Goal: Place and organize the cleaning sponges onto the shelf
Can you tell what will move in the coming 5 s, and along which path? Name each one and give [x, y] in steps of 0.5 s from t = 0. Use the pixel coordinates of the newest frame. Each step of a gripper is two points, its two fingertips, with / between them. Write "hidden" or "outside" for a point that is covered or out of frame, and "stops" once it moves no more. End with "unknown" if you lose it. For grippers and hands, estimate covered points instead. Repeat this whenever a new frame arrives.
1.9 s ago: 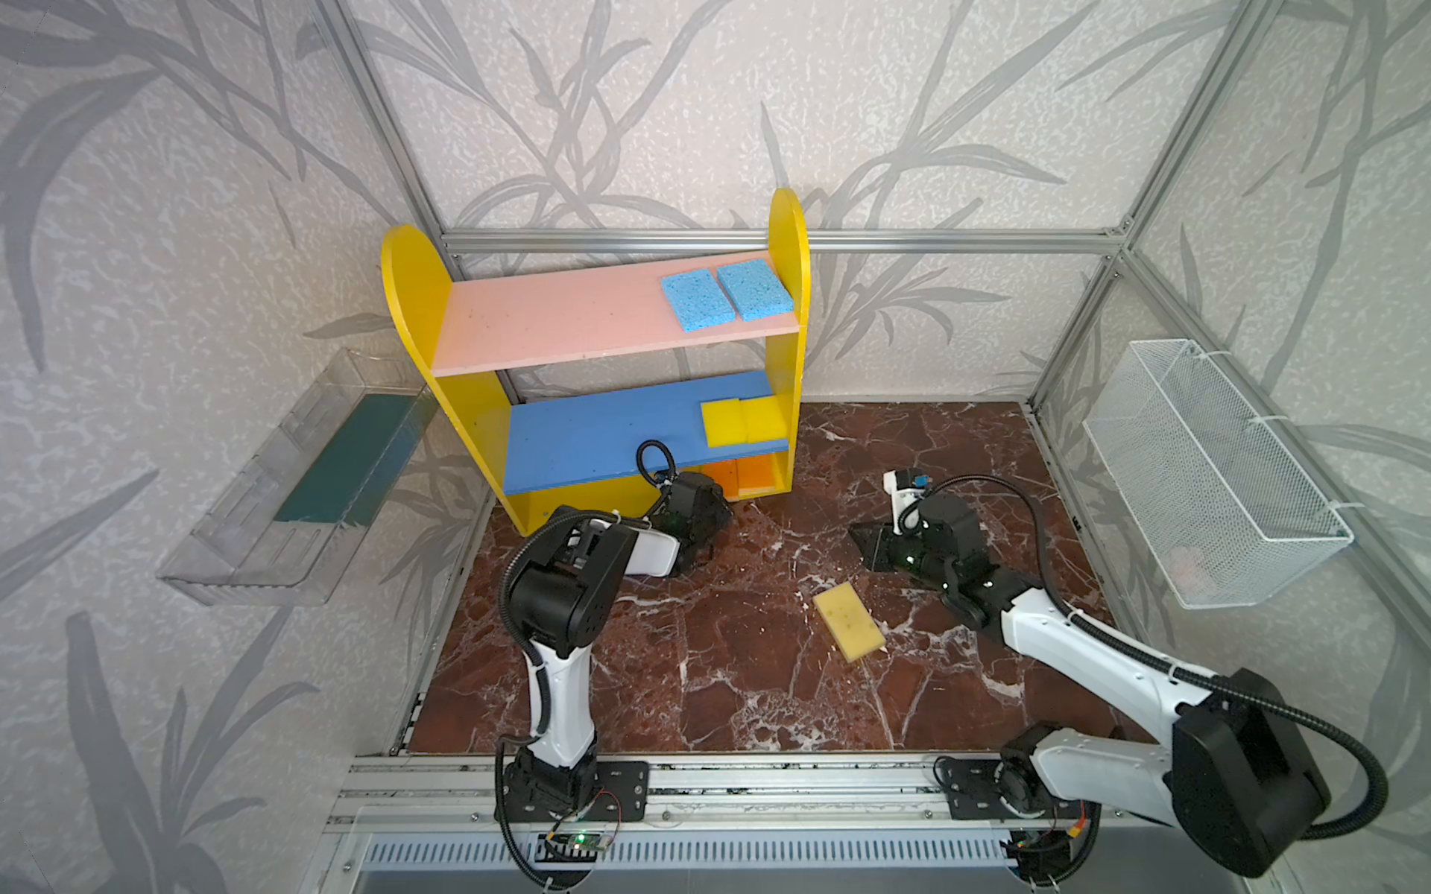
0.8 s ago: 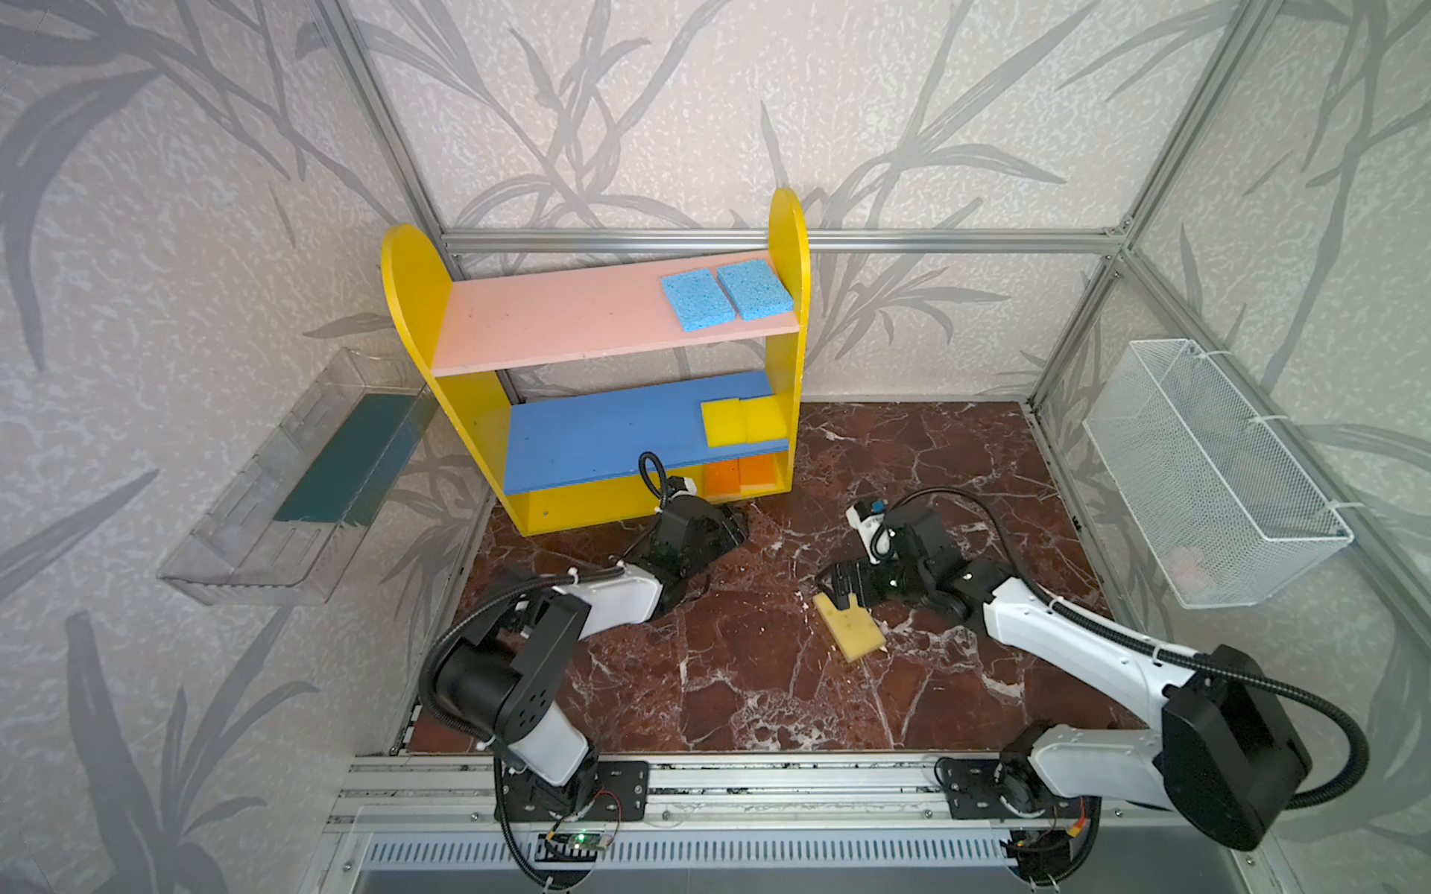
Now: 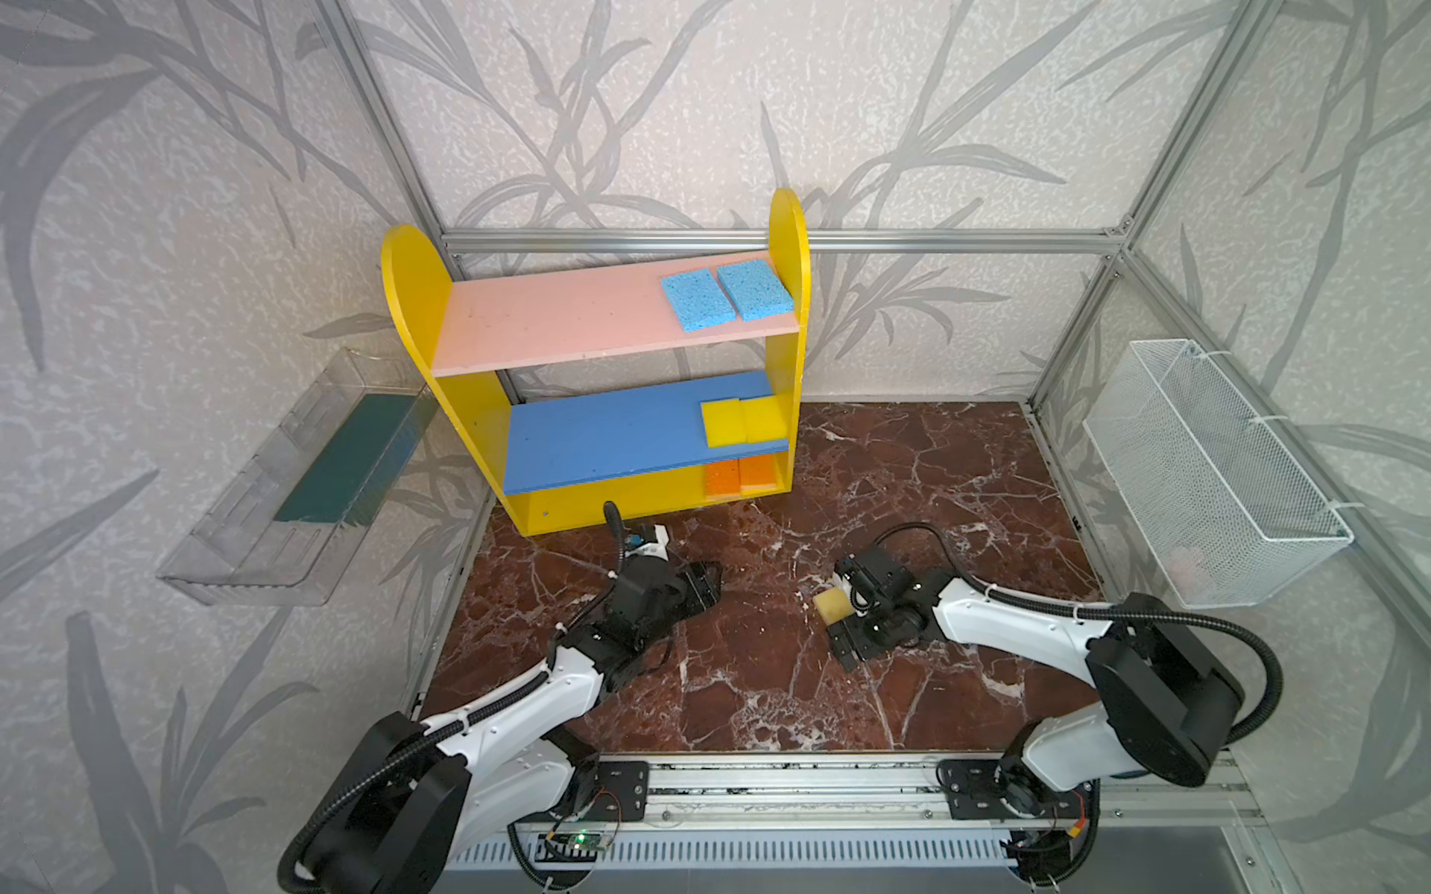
orange and yellow sponge: [847, 621] [841, 619] [801, 543] [770, 511] [761, 515] [740, 551] [720, 588] [738, 586] [745, 586] stops
robot's left gripper: [687, 579]/[720, 566] [683, 577]/[714, 561] [706, 523]/[728, 510] [732, 464]/[750, 456] [752, 478]/[762, 474] [742, 501]/[744, 500] [718, 553]/[721, 553] [748, 550]/[782, 552] [746, 557]/[781, 558] [720, 551]/[724, 550] [760, 573]/[761, 573]
robot's right gripper: [833, 653]/[881, 630] [833, 645]/[865, 629] [793, 560]/[813, 560] [759, 510]/[769, 515] [762, 519]/[775, 523] [772, 530]/[796, 531] [811, 558]/[847, 561] [822, 561]/[861, 564] [825, 566]/[864, 568] stops

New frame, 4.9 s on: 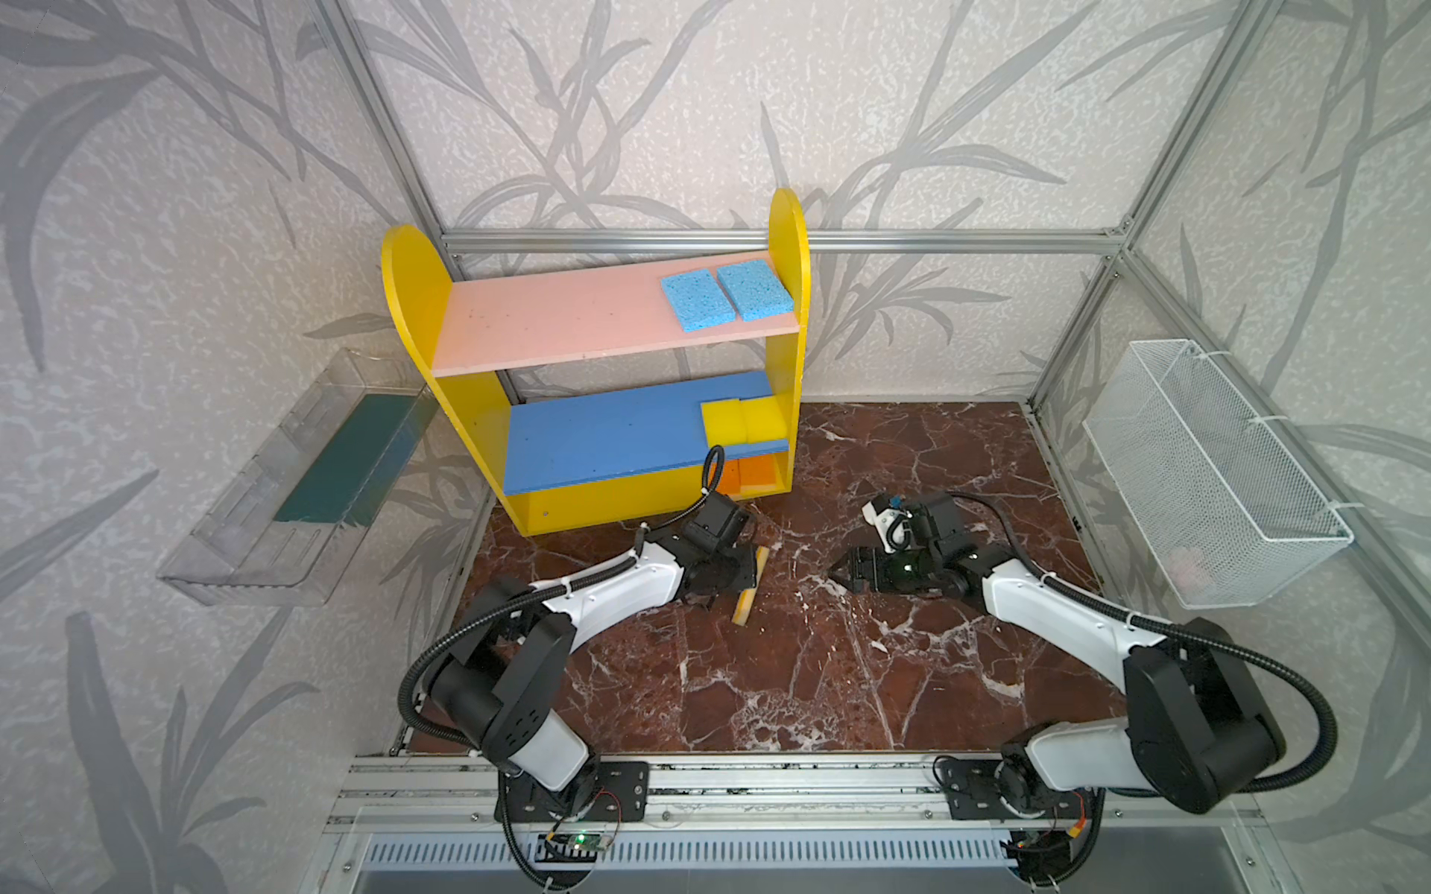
orange and yellow sponge: [751, 586] [765, 597] [775, 602] [778, 599] hidden hidden hidden [682, 510] stops
robot's left gripper: [745, 575]/[747, 575] [762, 579]/[793, 577] [754, 603]/[802, 609] [751, 609]/[797, 620] [755, 609]/[790, 619] [695, 567]/[731, 567] [658, 535]/[691, 527] [664, 512]/[700, 505] [663, 510]/[704, 501] [679, 556]/[680, 555] [687, 551]/[687, 550]

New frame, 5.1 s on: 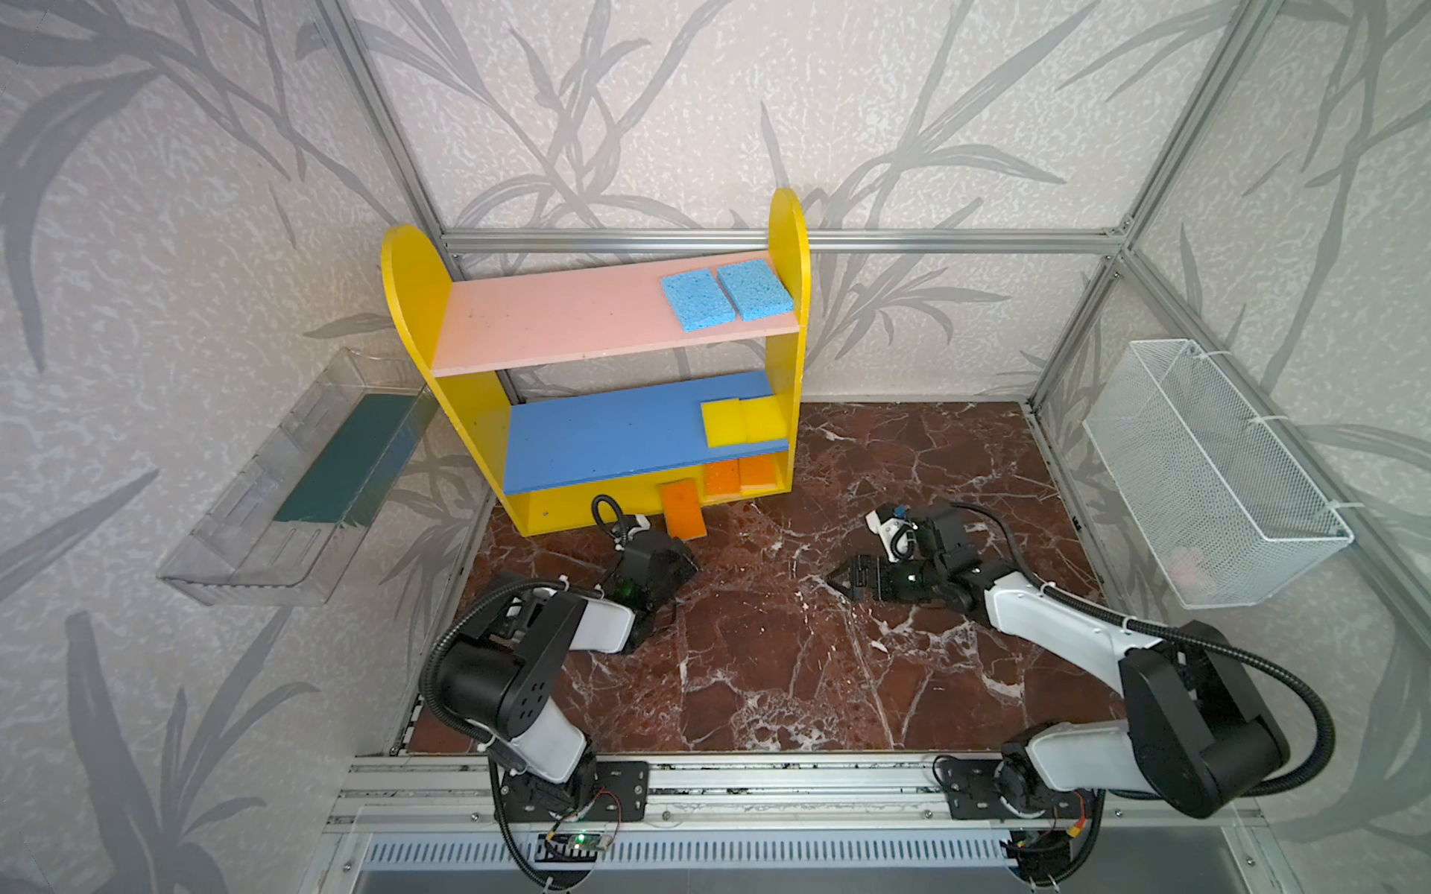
orange and yellow sponge: [682, 510] [682, 510] [681, 494] [673, 482] [665, 478] stops
robot's left gripper: [686, 550]/[687, 550] [680, 545]/[681, 544] [677, 528]/[678, 527] [677, 512]/[677, 511] [661, 506]/[661, 506] [674, 501]/[675, 500] [699, 499]/[699, 498] [709, 483]/[710, 482] [712, 498]/[713, 498] [702, 507]/[703, 507] [668, 547]/[672, 544]
robot's right gripper: [829, 580]/[867, 583] [829, 581]/[868, 584] [829, 584]/[868, 588] [829, 586]/[868, 589] [828, 585]/[868, 588] [828, 583]/[868, 586] [829, 581]/[869, 584] [829, 582]/[868, 585] [828, 571]/[837, 572] [759, 542]/[760, 542] [707, 493]/[709, 494]

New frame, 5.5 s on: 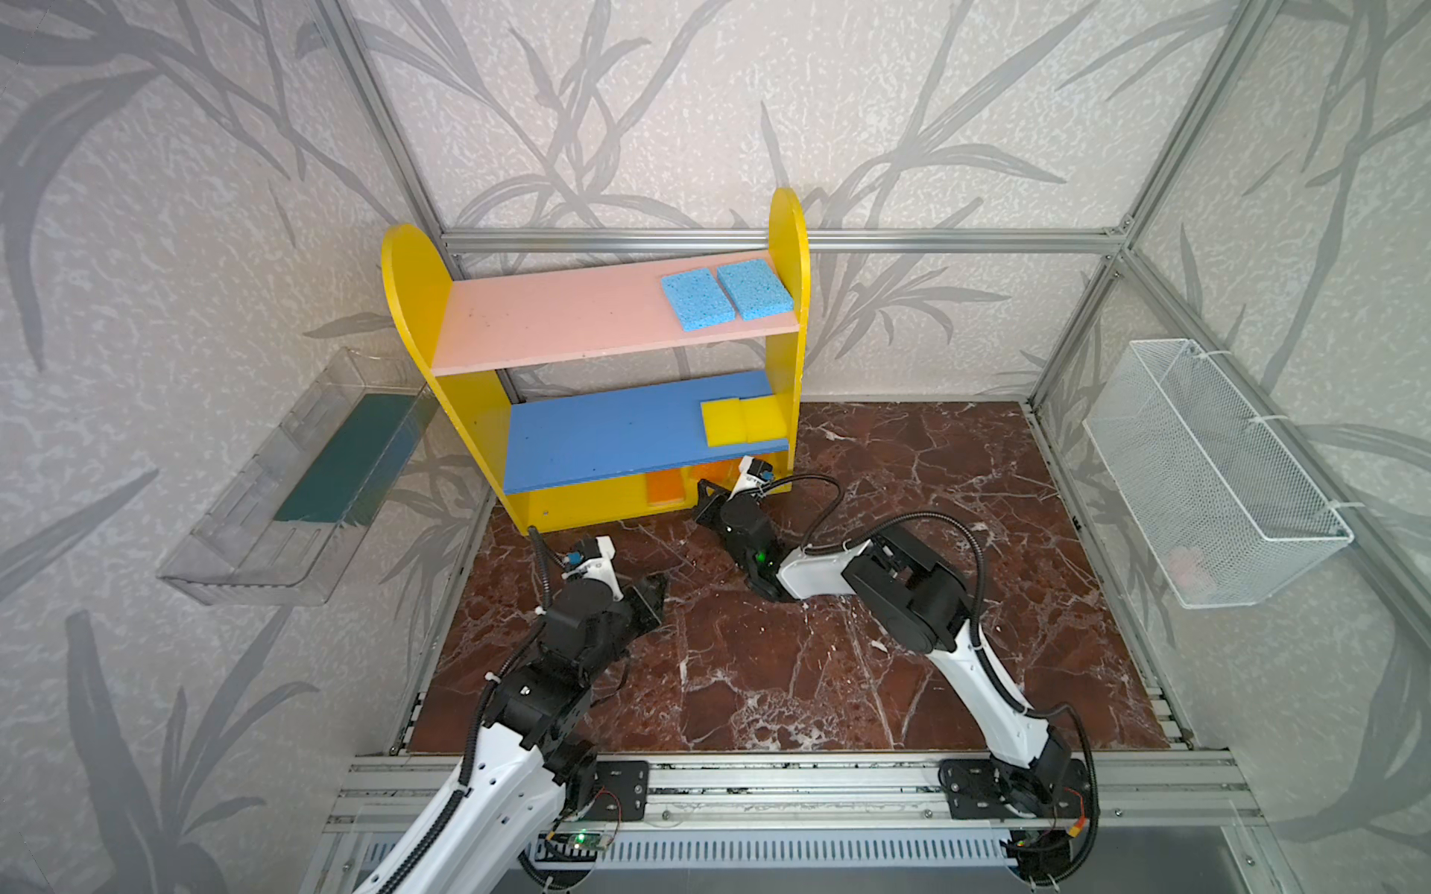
robot's left gripper: [665, 579]/[666, 579] [666, 594]/[668, 593] [665, 595]/[667, 595] [663, 599]/[664, 599] [663, 601]/[664, 601] [659, 605]/[660, 605] [655, 590]/[659, 588] [625, 568]/[651, 542] [645, 510]/[667, 490] [632, 491]/[674, 470] [581, 532]/[638, 515]
robot's right gripper: [701, 479]/[703, 480] [703, 469]/[704, 469] [703, 467]/[705, 468] [709, 458]/[710, 459] [711, 457]/[712, 458] [717, 462]/[718, 463] [732, 484]/[734, 485] [763, 484]/[784, 486] [831, 517]/[855, 517] [848, 512]/[898, 508] [897, 521]/[959, 514]

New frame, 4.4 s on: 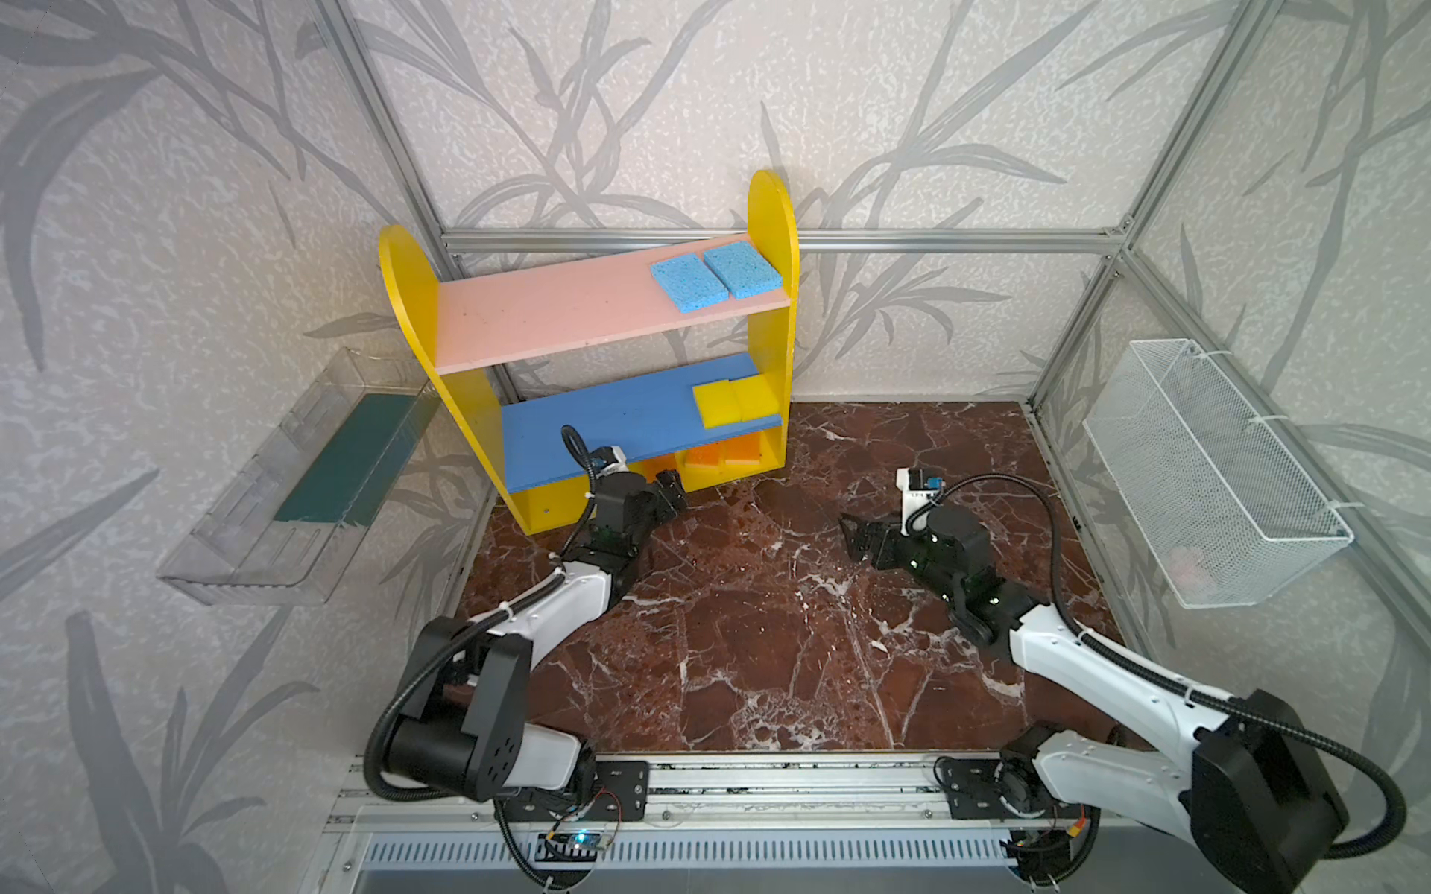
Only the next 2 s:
robot's left gripper: [636, 495]/[675, 474] [584, 521]/[640, 501] [548, 540]/[606, 526] [559, 531]/[614, 522] [553, 527]/[608, 514]
robot's right gripper: [842, 516]/[889, 514] [892, 516]/[953, 509] [913, 538]/[972, 531] [934, 535]/[994, 534] [926, 517]/[982, 515]

